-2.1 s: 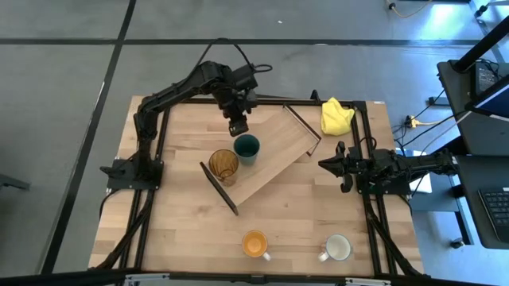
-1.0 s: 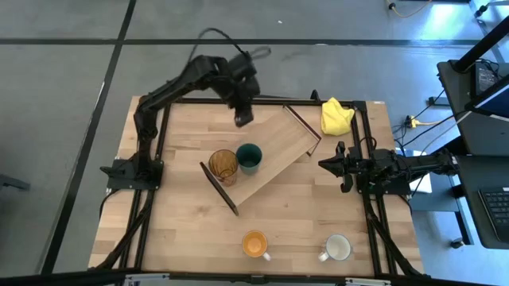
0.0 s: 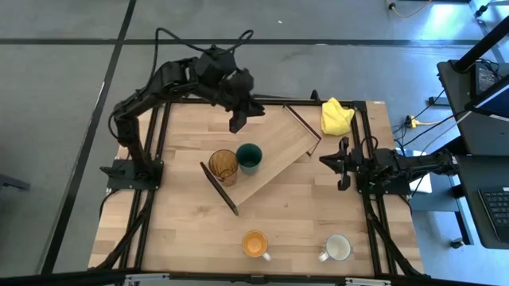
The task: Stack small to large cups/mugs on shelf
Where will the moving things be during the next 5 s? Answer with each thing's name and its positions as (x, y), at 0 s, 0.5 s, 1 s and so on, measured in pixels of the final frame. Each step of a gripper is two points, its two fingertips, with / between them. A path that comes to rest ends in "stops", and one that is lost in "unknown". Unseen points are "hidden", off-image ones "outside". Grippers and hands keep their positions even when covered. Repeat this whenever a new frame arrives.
robot's left gripper: (263, 110)/(264, 113) (269, 114)/(270, 117) (226, 128)/(226, 130) (208, 138)/(208, 139) (214, 151)/(214, 151) (205, 176)/(205, 176) (177, 239)/(176, 239) (190, 265)/(190, 265) (218, 279)/(218, 279) (237, 265)/(237, 265) (248, 251)/(248, 251)
robot's right gripper: (320, 160)/(320, 158) (320, 160)/(320, 158) (320, 160)/(320, 158) (324, 168)/(324, 167) (338, 158)/(337, 157) (348, 147)/(347, 146) (348, 146)/(346, 145) (344, 147)/(342, 146) (341, 162)/(339, 161) (342, 163)/(340, 162) (347, 163)/(345, 162)

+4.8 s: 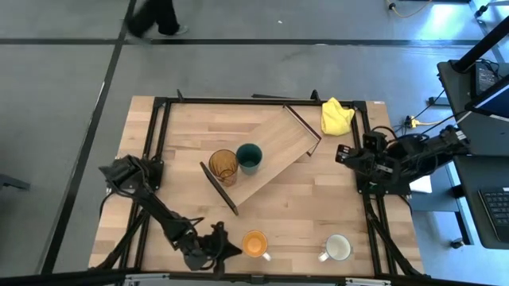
orange mug with white handle: (255, 244) (266, 239) (270, 238) (270, 238) (270, 238) (270, 238) (270, 238) (270, 238) (273, 238) (279, 234) (282, 185)
robot's left gripper: (243, 252)/(243, 252) (256, 242)/(256, 242) (249, 260)/(249, 260) (224, 252)/(224, 252) (192, 220)/(192, 220) (180, 211)/(180, 211) (174, 219)/(174, 219) stops
robot's right gripper: (346, 163)/(344, 162) (345, 167)/(343, 166) (323, 184)/(322, 183) (294, 189)/(294, 188) (300, 203)/(300, 202) (283, 224)/(284, 221) (276, 228)/(281, 219) (272, 231)/(277, 223) (275, 229)/(276, 228) (282, 222)/(282, 221) (284, 171)/(285, 170)

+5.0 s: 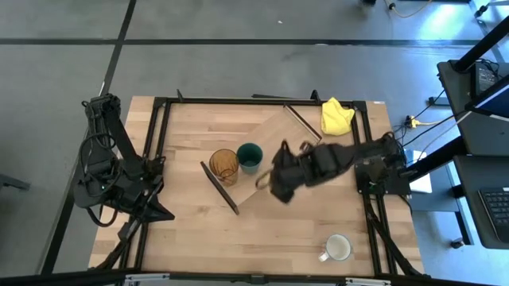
orange mug with white handle: (282, 185) (280, 170) (279, 156) (278, 147) (277, 141) (278, 144) (278, 144) (276, 143) stops
robot's left gripper: (174, 218)/(174, 218) (174, 218)/(174, 218) (176, 215)/(176, 215) (177, 210)/(177, 210) (182, 205)/(182, 205) stops
robot's right gripper: (284, 171)/(285, 170) (291, 153)/(292, 152) (287, 137)/(288, 136) (277, 138)/(278, 137) (276, 131)/(277, 130) (278, 134)/(279, 133) (278, 135)/(278, 134) stops

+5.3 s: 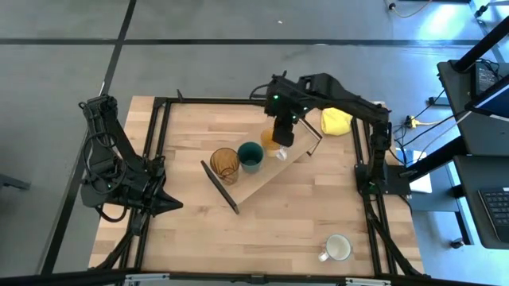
white mug with red pattern: (336, 248) (336, 248) (336, 248) (336, 248) (336, 248) (336, 248) (336, 248) (337, 247) (337, 247) (340, 244) (334, 234)
robot's right gripper: (274, 129)/(276, 122) (288, 116)/(288, 116) (309, 124)/(311, 122) (354, 187)/(359, 184) (356, 229)/(361, 227) (343, 246)/(348, 244) (339, 249)/(344, 248) (352, 239)/(358, 237) (346, 241)/(354, 238) (347, 241)/(352, 238) (341, 229)/(343, 228)

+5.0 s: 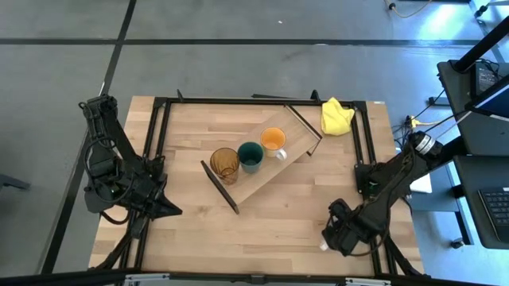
white mug with red pattern: (334, 234) (328, 226) (322, 218) (317, 211) (313, 209) (313, 210) (315, 207) (318, 204) (318, 176) (316, 132) (301, 130)
robot's right gripper: (341, 229)/(343, 228) (332, 211)/(333, 209) (317, 201)/(317, 198) (308, 200)/(308, 197) (311, 190)/(314, 184) (318, 204)/(323, 200) (320, 205)/(325, 201) (322, 202)/(322, 201) (322, 174)/(323, 173) (323, 124)/(325, 124) (303, 123)/(304, 122)

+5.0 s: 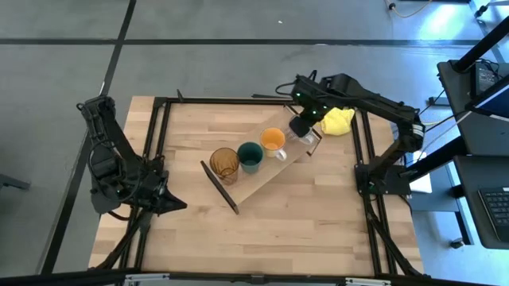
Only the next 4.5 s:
robot's left gripper: (187, 206)/(187, 206) (190, 203)/(190, 203) (192, 201)/(192, 201) (192, 201)/(192, 201) (192, 201)/(192, 201) (193, 199)/(193, 199) (202, 193)/(202, 193) (204, 191)/(204, 191) stops
robot's right gripper: (303, 123)/(304, 122) (304, 119)/(305, 118) (301, 122)/(302, 121) (299, 121)/(301, 119) (296, 114)/(299, 112) (305, 93)/(307, 89) (375, 105)/(373, 100) (327, 143)/(325, 139) (306, 160)/(304, 158) (332, 110)/(329, 106)

